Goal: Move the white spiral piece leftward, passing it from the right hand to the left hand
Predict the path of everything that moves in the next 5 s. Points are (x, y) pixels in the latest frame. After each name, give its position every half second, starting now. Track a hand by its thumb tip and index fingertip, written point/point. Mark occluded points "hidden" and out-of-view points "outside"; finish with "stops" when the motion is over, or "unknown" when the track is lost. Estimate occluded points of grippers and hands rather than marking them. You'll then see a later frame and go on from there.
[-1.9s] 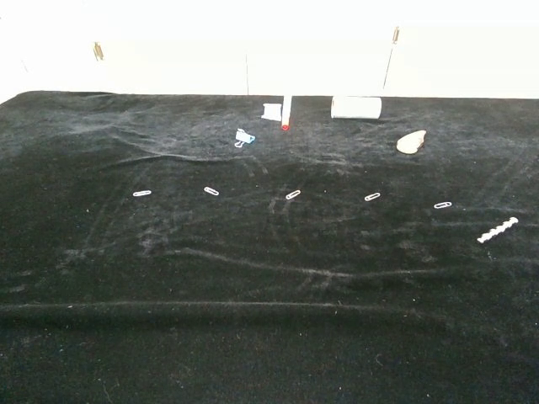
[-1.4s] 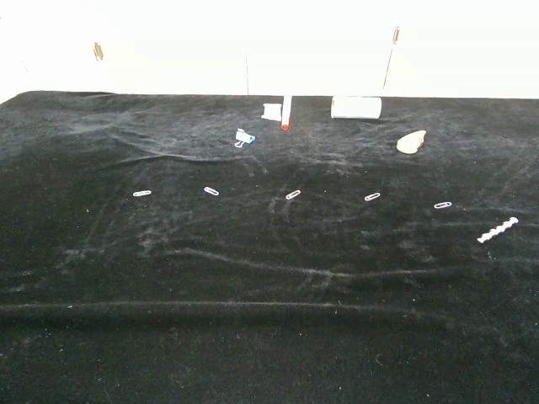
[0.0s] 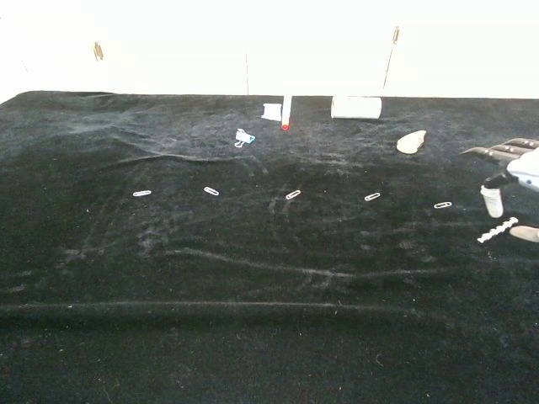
white spiral piece: (498, 230) (498, 230) (503, 231) (498, 196) (437, 204) (407, 194) (344, 188) (287, 194) (268, 200) (253, 222) (227, 237)
paper clip: (443, 205) (443, 205) (443, 205) (443, 205) (444, 203) (415, 193) (352, 187) (294, 192) (275, 198) (263, 215) (244, 233)
paper clip: (293, 194) (293, 194) (293, 194) (293, 194) (293, 194) (293, 194) (294, 194) (296, 194) hidden (269, 211) hidden
right robot hand: (511, 231)/(497, 216) (497, 244)/(483, 231) (493, 244)/(495, 236) (483, 209)/(492, 201) (425, 214)/(431, 206) (395, 204)/(401, 196) (333, 199)/(339, 190) (280, 204)/(283, 196) (261, 211)/(264, 203) (243, 238)/(246, 228) (226, 248)/(191, 210)

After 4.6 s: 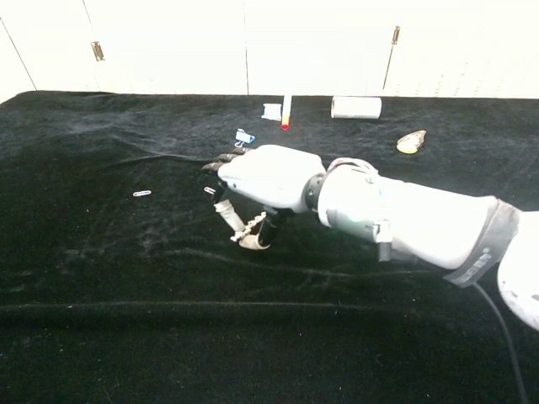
white spiral piece: (248, 227) (221, 240) (221, 240) (221, 240) (221, 240) (221, 240) (221, 240) (221, 238) (219, 237) (215, 239) (211, 234)
paper clip: (258, 221) (241, 237) (241, 237) (241, 237) (241, 237) (241, 237) (241, 237) (240, 236) (238, 237) (234, 240) (230, 237)
paper clip: (264, 215) hidden (248, 229) (248, 229) (248, 229) (248, 229) (248, 229) (247, 229) (246, 231) (243, 234) (238, 232)
left robot hand: outside outside outside outside (152, 270)/(149, 233) (181, 258)/(177, 231) (211, 249)/(207, 230) (215, 247)/(212, 234) (210, 244)/(208, 239) (205, 243)/(203, 239) (201, 237)/(199, 232)
right robot hand: (239, 242)/(242, 232) (223, 250)/(179, 205) (331, 199)/(285, 114) outside outside outside outside outside outside outside outside

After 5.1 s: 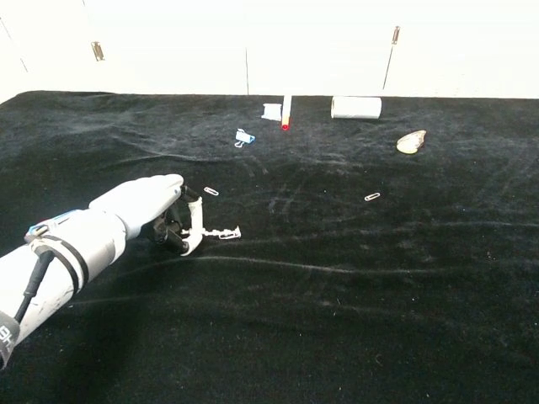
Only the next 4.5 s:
white spiral piece: (210, 232) (204, 222) (175, 187) (145, 173) (134, 176) (135, 178) (133, 205) (138, 229) (140, 241) (141, 244)
paper clip: (229, 236) (222, 227) (194, 193) (163, 177) (151, 179) (154, 181) (155, 210) (161, 234) (161, 242) (161, 243)
paper clip: (237, 231) (232, 224) (203, 191) (171, 175) (159, 178) (161, 179) (163, 206) (170, 229) (170, 233) (169, 234)
paper clip: hidden hidden (141, 194) (141, 194) (142, 193) (144, 185) (145, 211) (151, 235) stops
left robot hand: (200, 235)/(198, 231) (195, 222)/(191, 219) (165, 187)/(162, 183) (136, 173)/(132, 170) (125, 176)/(121, 173) (126, 178)/(123, 174) (124, 206)/(120, 201) (128, 230)/(124, 225) (117, 249)/(125, 173) outside

